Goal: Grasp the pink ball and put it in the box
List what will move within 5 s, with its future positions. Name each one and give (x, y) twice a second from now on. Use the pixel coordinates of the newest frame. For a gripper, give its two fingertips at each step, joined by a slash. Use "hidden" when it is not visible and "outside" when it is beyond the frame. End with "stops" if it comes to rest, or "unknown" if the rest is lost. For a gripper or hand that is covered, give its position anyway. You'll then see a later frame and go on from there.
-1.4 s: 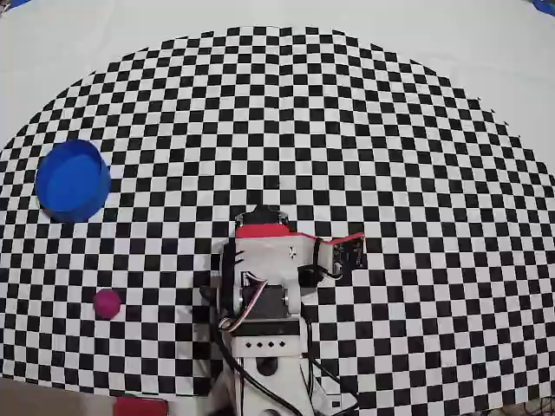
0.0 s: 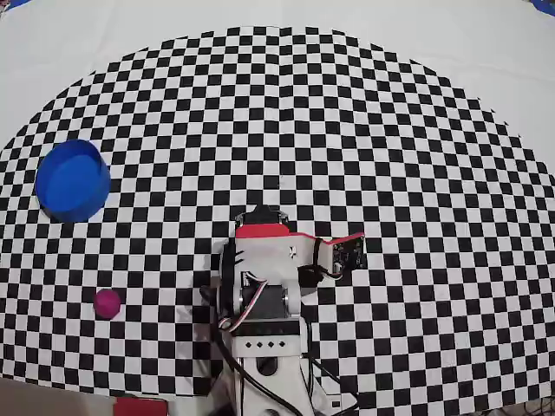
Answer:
gripper: (271, 186)/(271, 186) (269, 186)/(269, 186) (269, 186)/(269, 186) (269, 186)/(269, 186) (269, 186)/(269, 186) (269, 183)/(269, 183) (268, 129)/(268, 129) (259, 122)/(259, 122) (247, 123)/(247, 123) (253, 120)/(253, 120) (256, 114)/(256, 114)

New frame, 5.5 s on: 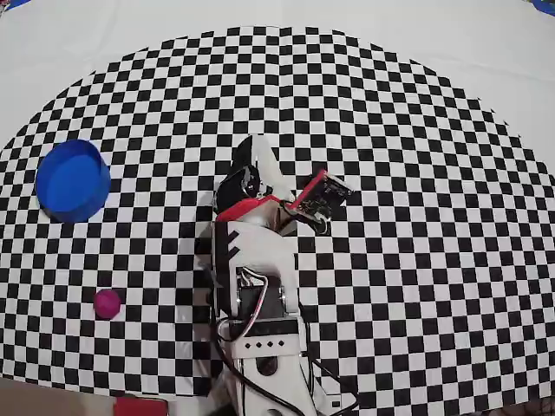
gripper: (262, 110)/(262, 110) (265, 107)/(265, 107) (255, 109)/(255, 109) (255, 108)/(203, 118) (254, 105)/(200, 118) (255, 109)/(198, 114) (253, 109)/(196, 114) (247, 108)/(190, 114) (226, 111)/(170, 121) (202, 117)/(147, 132) (168, 129)/(116, 152)

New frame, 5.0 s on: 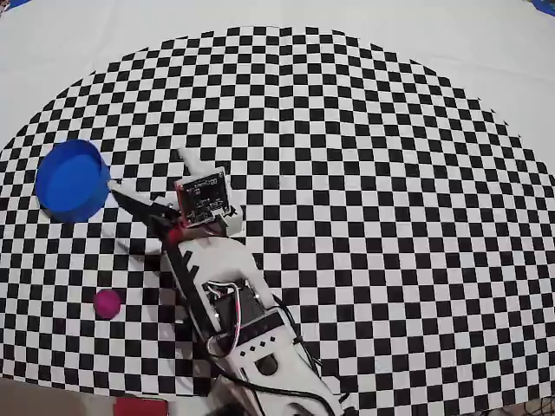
gripper: (168, 129)/(116, 152) (132, 148)/(84, 178) (101, 168)/(58, 206) (87, 183)/(48, 224) (76, 197)/(41, 240) (70, 212)/(38, 256) (67, 218)/(36, 262) (62, 224)/(33, 270) (57, 236)/(32, 283) (57, 244)/(34, 291) (58, 245)/(35, 292)

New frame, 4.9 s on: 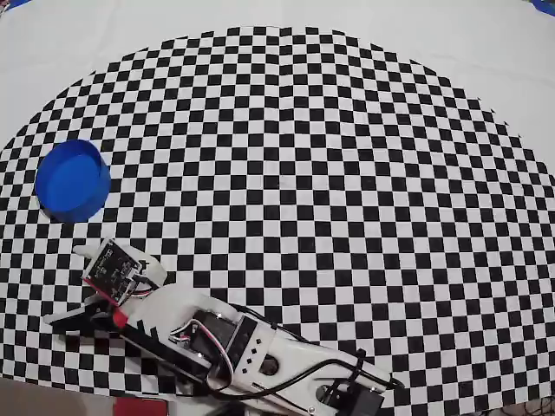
gripper: (57, 244)/(34, 292) (62, 250)/(40, 295) (60, 248)/(38, 293) (67, 256)/(46, 299) (76, 266)/(56, 307) (71, 266)/(51, 307) (78, 267)/(58, 308) (84, 272)/(64, 312) (87, 274)/(67, 314) (94, 279)/(74, 318) (95, 278)/(75, 317)

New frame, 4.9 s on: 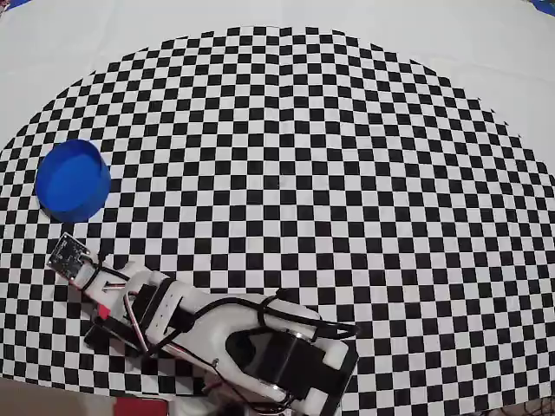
gripper: (94, 279)/(74, 318) (97, 279)/(77, 317) (93, 276)/(73, 314) (93, 276)/(73, 313) (94, 277)/(81, 301) (89, 279)/(77, 302) (92, 284)/(81, 306) (88, 282)/(79, 295) (84, 279)/(75, 293) (69, 268)/(60, 282) (59, 261)/(50, 276)

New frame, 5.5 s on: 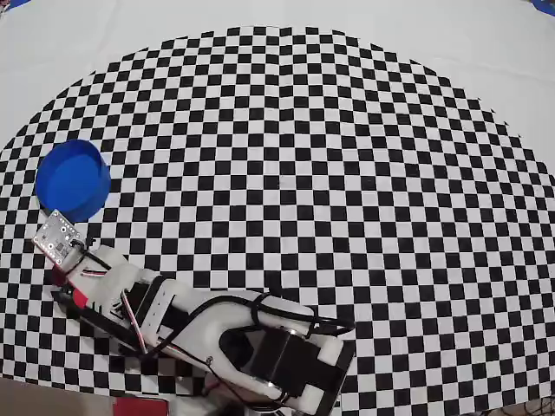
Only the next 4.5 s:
pink ball: (64, 276) (58, 270) (54, 264) (53, 259) (51, 253) (53, 242) (60, 226) (70, 207) (80, 195) (91, 184)
gripper: (50, 254)/(41, 269) (43, 248)/(34, 263) (37, 243)/(28, 258) (30, 239)/(22, 256) (31, 233)/(23, 250) (41, 207)/(31, 224) (49, 193)/(39, 209) (61, 170)/(49, 185) (74, 156)/(60, 171) (94, 148)/(80, 161)

